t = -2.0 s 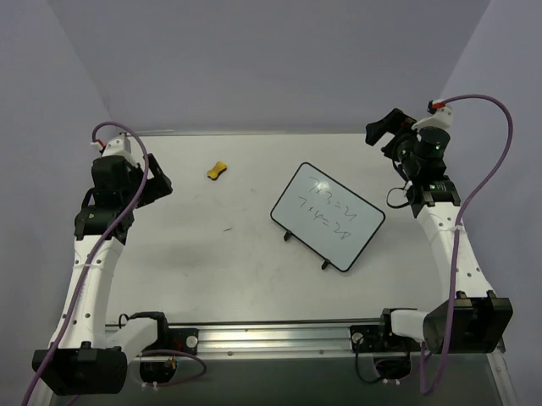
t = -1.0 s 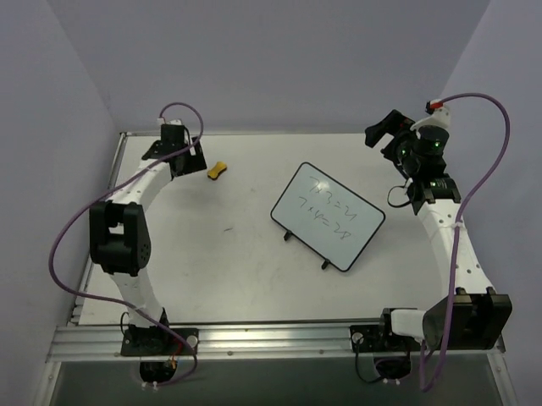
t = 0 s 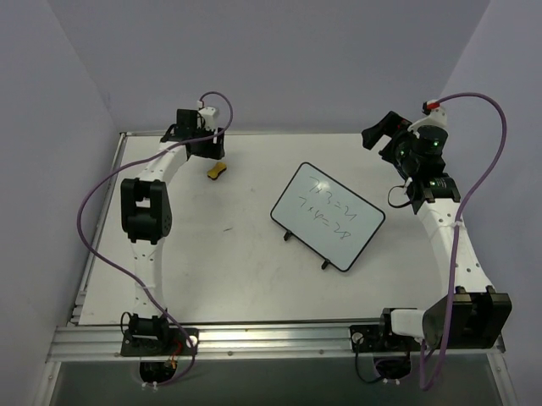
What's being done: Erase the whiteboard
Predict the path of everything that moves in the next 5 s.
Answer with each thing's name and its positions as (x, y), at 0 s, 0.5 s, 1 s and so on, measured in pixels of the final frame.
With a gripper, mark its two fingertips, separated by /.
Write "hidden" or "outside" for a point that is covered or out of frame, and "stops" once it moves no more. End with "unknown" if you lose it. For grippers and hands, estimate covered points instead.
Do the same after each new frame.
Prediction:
yellow bone-shaped eraser: (217, 170) (217, 170) (217, 170) (217, 170) (217, 170) (217, 170) (217, 171) (217, 172) (225, 166) (247, 160) (284, 203)
robot's left gripper: (206, 151)/(224, 154) (207, 156)/(223, 160) (209, 165)/(225, 168) (212, 166)/(226, 169) (212, 166)/(226, 169) (212, 168)/(225, 171) (212, 168)/(223, 170) (214, 170)/(221, 171) (218, 170)/(225, 171) (243, 155)/(251, 156) (281, 198)/(288, 200)
robot's right gripper: (365, 131)/(392, 145) (365, 132)/(392, 146) (364, 134)/(391, 147) (364, 134)/(391, 147) (364, 135)/(391, 148) (364, 135)/(391, 148) (364, 135)/(392, 148) (364, 135)/(391, 148) (363, 137)/(390, 150) (363, 143)/(392, 154) (341, 156)/(362, 161)

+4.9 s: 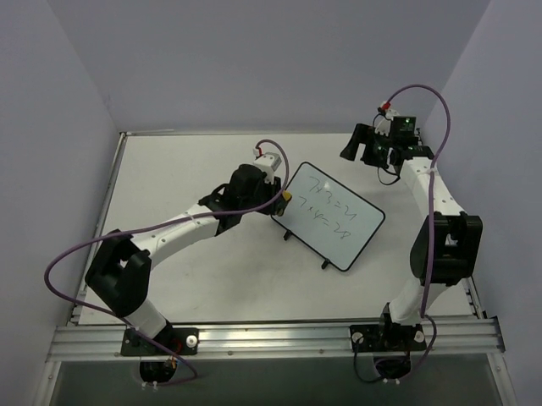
yellow bone-shaped eraser: (283, 203) (290, 201) (297, 208) (297, 214) (296, 215) (298, 204) (298, 192) (299, 183) (302, 183) (303, 180) (306, 185)
small black-framed whiteboard: (328, 217) (328, 217) (328, 217) (327, 217) (327, 218) (326, 219) (323, 221) (320, 222) stops
robot's left gripper: (278, 200)/(285, 202) (285, 197)/(292, 199) (291, 205)/(298, 208) (293, 210)/(301, 213) (290, 217)/(297, 220) (295, 202)/(302, 205) (291, 178)/(298, 180) (299, 180)/(305, 183) stops
robot's right gripper: (342, 155)/(365, 160) (333, 164)/(346, 167) (327, 177)/(337, 178) (326, 180)/(334, 180) (330, 180)/(334, 181) (330, 183)/(334, 183) (329, 185)/(332, 185) stops

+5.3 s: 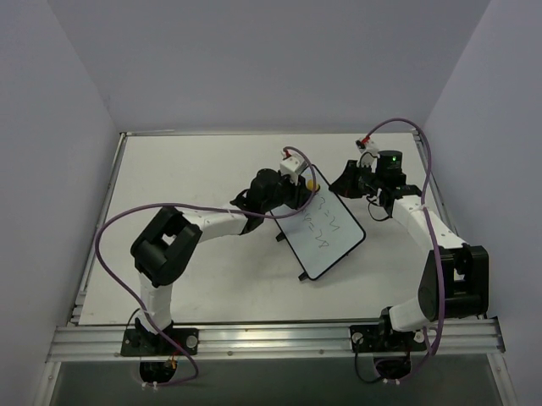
yellow bone-shaped eraser: (308, 190) (320, 216) (298, 197) (296, 179) (308, 188) (295, 186) (302, 197) (321, 217) (336, 233) (329, 231) (310, 218)
robot's left gripper: (308, 189)/(314, 194) (322, 218)/(328, 223) (291, 194)/(297, 198) (295, 172)/(301, 175) (304, 184)/(310, 188) (296, 187)/(302, 191) (291, 178)/(298, 182) (316, 205)/(322, 210) (336, 233)/(342, 239) (322, 222)/(328, 227) (305, 212)/(311, 216)

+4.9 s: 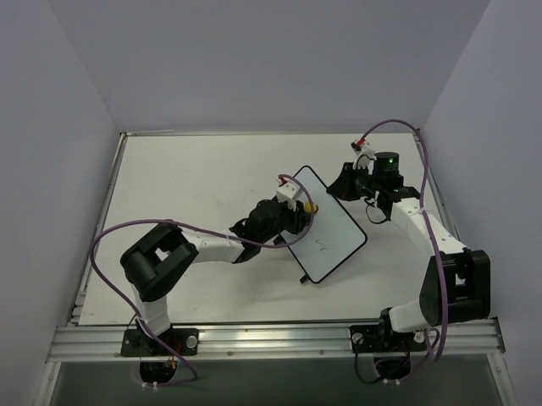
yellow bone-shaped eraser: (307, 212) (318, 234) (328, 253) (319, 244) (295, 218) (274, 203) (278, 198) (284, 195) (295, 206) (311, 229) (323, 251)
robot's left gripper: (304, 210)/(311, 214) (317, 233)/(323, 237) (328, 252)/(334, 257) (319, 241)/(325, 245) (294, 216)/(300, 219) (272, 203)/(279, 204) (276, 197)/(283, 199) (282, 194)/(289, 196) (294, 202)/(300, 205) (308, 225)/(314, 229) (325, 255)/(331, 261)

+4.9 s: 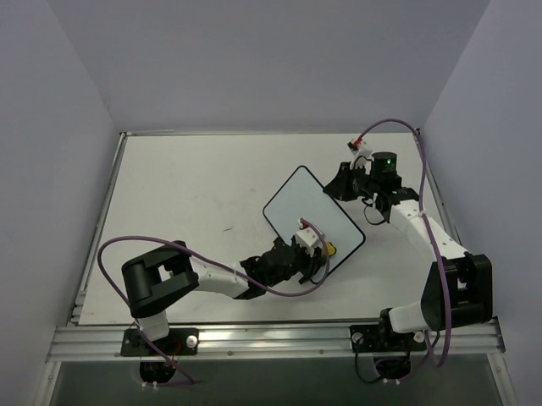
yellow bone-shaped eraser: (324, 253) (318, 246) (287, 215) (281, 203) (291, 213) (308, 238) (303, 229) (284, 211) (255, 193) (240, 190) (235, 192)
robot's left gripper: (323, 250)/(329, 256) (315, 242)/(321, 247) (280, 211)/(287, 214) (277, 197)/(284, 200) (291, 212)/(298, 216) (306, 234)/(312, 239) (301, 224)/(308, 229) (281, 205)/(288, 209) (250, 192)/(258, 193) (237, 192)/(245, 191) (231, 194)/(239, 193)
robot's right gripper: (324, 189)/(325, 189) (322, 189)/(324, 189) (321, 189)/(323, 189) (321, 189)/(323, 189) (321, 189)/(323, 189) (320, 189)/(321, 189) (319, 189)/(321, 189) (320, 190)/(321, 189) (317, 194)/(324, 193) (315, 197)/(330, 195) (318, 196)/(338, 194)

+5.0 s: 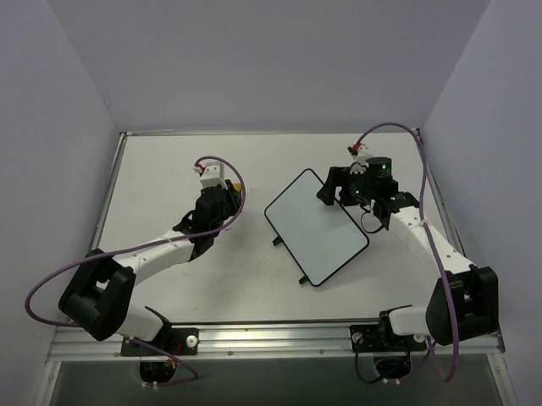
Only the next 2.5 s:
yellow bone-shaped eraser: (235, 192) (231, 183) (240, 174) (248, 173) (245, 178) (245, 178)
robot's left gripper: (231, 194)/(239, 193) (215, 180)/(222, 178) (239, 171)/(246, 170) (244, 171)/(252, 171) (237, 174)/(256, 173) (224, 138)/(248, 135)
robot's right gripper: (318, 194)/(338, 193) (323, 169)/(348, 168) (324, 172)/(349, 171) (324, 170)/(350, 170) (325, 169)/(351, 168) (325, 165)/(354, 164)

